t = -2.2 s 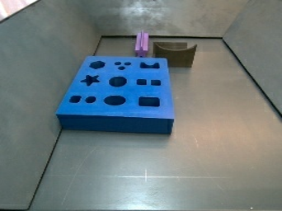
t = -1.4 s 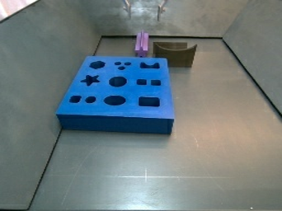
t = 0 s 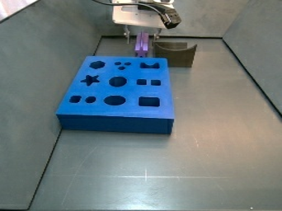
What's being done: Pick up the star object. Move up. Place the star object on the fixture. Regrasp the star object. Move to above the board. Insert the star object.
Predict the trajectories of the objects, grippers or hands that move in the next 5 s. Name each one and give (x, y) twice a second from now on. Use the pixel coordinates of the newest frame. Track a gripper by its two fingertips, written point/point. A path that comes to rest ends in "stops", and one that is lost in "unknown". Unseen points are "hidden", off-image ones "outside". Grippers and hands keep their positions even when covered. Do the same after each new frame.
purple star peg: (142, 44) (140, 44) (138, 44) (138, 42) (139, 34) (139, 20) (139, 5) (144, 1) (154, 2) (163, 3) (170, 4)
gripper: (152, 46)/(131, 45) (146, 48)/(133, 47) (144, 47)/(135, 46) (144, 47)/(134, 47) (144, 37)/(134, 36) (146, 24)/(135, 23) (146, 5)/(134, 5) outside outside (172, 5)/(158, 6) (186, 6)/(172, 6)

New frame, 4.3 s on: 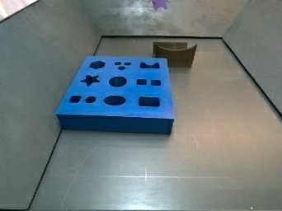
purple star peg: (159, 2) (167, 3) (175, 4) (178, 16) (178, 35) (178, 40) stops
gripper: (167, 2)/(153, 3) (180, 6)/(166, 7) (187, 6)/(173, 6) (184, 24)/(171, 24) (182, 46)/(170, 46) (183, 47)/(171, 47) (193, 37)/(166, 36) (198, 14)/(168, 13) outside outside outside

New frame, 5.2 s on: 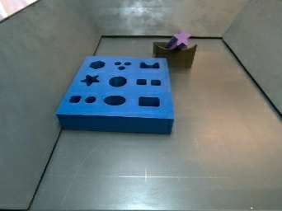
purple star peg: (178, 41) (178, 41) (178, 41) (178, 41) (178, 41) (178, 41) (177, 40) (177, 36) (176, 22) (175, 2) hidden
gripper: outside outside outside outside outside (197, 14)/(167, 13) (193, 36)/(165, 36) (185, 41)/(172, 41) (186, 20)/(172, 20) outside outside

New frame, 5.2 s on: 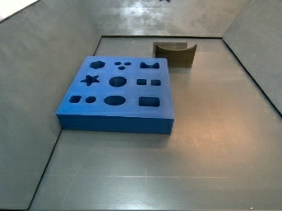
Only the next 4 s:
purple star peg: (165, 0) (146, 1) (133, 4) (125, 5) (116, 9) (99, 16) (91, 25) (89, 36) (87, 47)
gripper: outside outside outside outside outside outside (95, 10)/(77, 7) (95, 30)/(81, 25) (94, 41)/(82, 35)

